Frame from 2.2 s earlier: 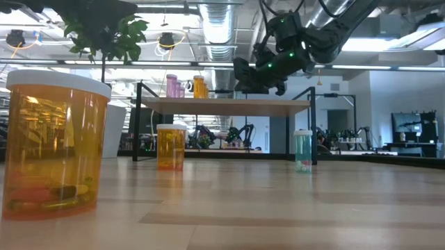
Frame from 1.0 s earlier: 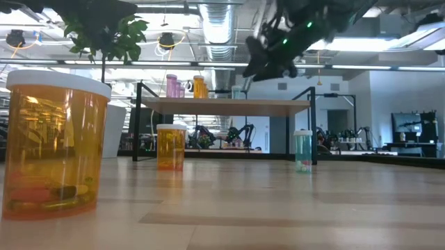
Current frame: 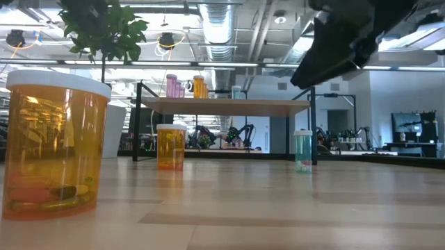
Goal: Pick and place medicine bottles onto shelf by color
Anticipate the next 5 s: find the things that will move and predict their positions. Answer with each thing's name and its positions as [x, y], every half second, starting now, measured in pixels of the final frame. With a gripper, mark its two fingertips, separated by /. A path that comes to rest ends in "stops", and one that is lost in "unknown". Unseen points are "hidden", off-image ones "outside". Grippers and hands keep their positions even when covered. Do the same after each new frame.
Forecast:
teal pill bottle with white cap: [303, 151] [303, 151] [303, 151] [303, 151] [296, 141] [288, 131] [274, 111] [238, 66] [235, 72] [237, 76] [239, 78]
robot's left gripper: outside outside outside outside outside outside stops
robot's right gripper: [289, 80]/[297, 85] [321, 82]/[326, 94] [303, 96]/[306, 102] [293, 125]/[299, 129] [295, 137]/[301, 139] [295, 136]/[299, 138] [273, 98]/[277, 102] [235, 48]/[240, 54] [233, 59]/[238, 63] [237, 68]/[242, 72] [236, 68]/[242, 72]

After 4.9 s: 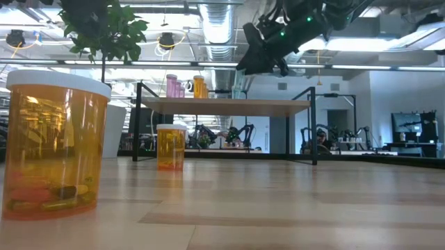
teal pill bottle with white cap: [239, 78] [235, 85] [235, 91] stops
robot's left gripper: [121, 0]/outside [124, 3]/outside [123, 6]/outside [123, 6]/outside [123, 7]/outside [70, 2]/outside outside outside outside outside outside
robot's right gripper: [236, 68]/[242, 72] [233, 73]/[239, 76] [230, 82]/[236, 85] [231, 84]/[237, 87] [232, 70]/[242, 75] [250, 20]/[257, 32] outside outside/[232, 8] outside stops

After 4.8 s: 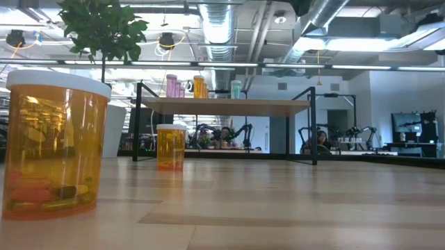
teal pill bottle with white cap: hidden hidden hidden hidden [105, 6] [138, 6] [142, 9] [145, 12] [146, 15] [147, 18] [203, 16]
robot's left gripper: outside outside outside outside [111, 12]/outside [145, 11]/outside [150, 15]/[140, 4] [152, 13]/[142, 2] [159, 17]/outside outside outside
robot's right gripper: outside outside outside outside outside/[203, 19] outside/[152, 23] outside/[137, 15] outside/[137, 18] [131, 1]/[137, 19] [133, 7]/[139, 23] [177, 2]/[179, 17]

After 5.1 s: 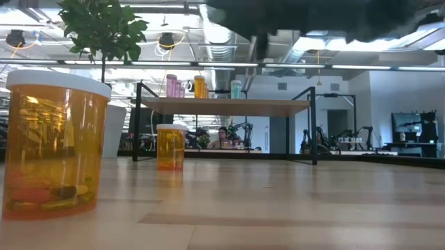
teal pill bottle with white cap: [217, 15] [236, 67] [237, 86] [238, 91] [238, 92] [238, 93] [234, 95] hidden hidden [221, 95] [221, 95]
robot's right gripper: [200, 1]/[202, 14] [225, 67]/[231, 72] [227, 83]/[233, 86] [230, 90]/[237, 93] [230, 93]/[237, 96] [229, 95]/[237, 98] [223, 95]/[232, 96] [219, 99]/[229, 100] [217, 97]/[229, 99] [209, 79]/[223, 81] [214, 88]/[228, 90]

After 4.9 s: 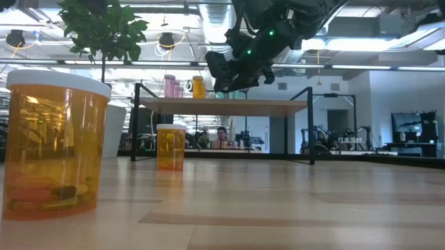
teal pill bottle with white cap: [221, 95] [221, 95] [221, 95] [223, 85] [227, 59] [218, 3] hidden hidden hidden hidden hidden
robot's right gripper: [214, 88]/[229, 90] [211, 92]/[226, 94] [214, 96]/[227, 97] [217, 92]/[224, 93] [232, 60]/[239, 62] outside/[233, 8] outside outside outside outside outside

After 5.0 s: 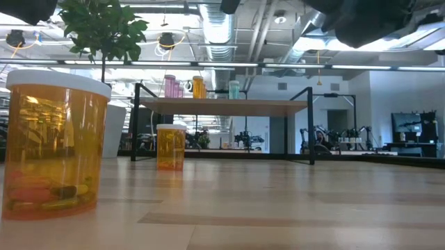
teal pill bottle with white cap: hidden hidden [141, 15] [142, 10] [142, 6] [143, 1] [147, 2] [151, 4] stops
robot's left gripper: outside outside [151, 30]/[146, 21] [149, 27]/[142, 18] [149, 13]/[142, 2] [154, 9]/outside [165, 19]/[160, 9] [165, 17]/[160, 6] [165, 17]/[160, 6] [166, 17]/[160, 6] [168, 23]/[158, 2]

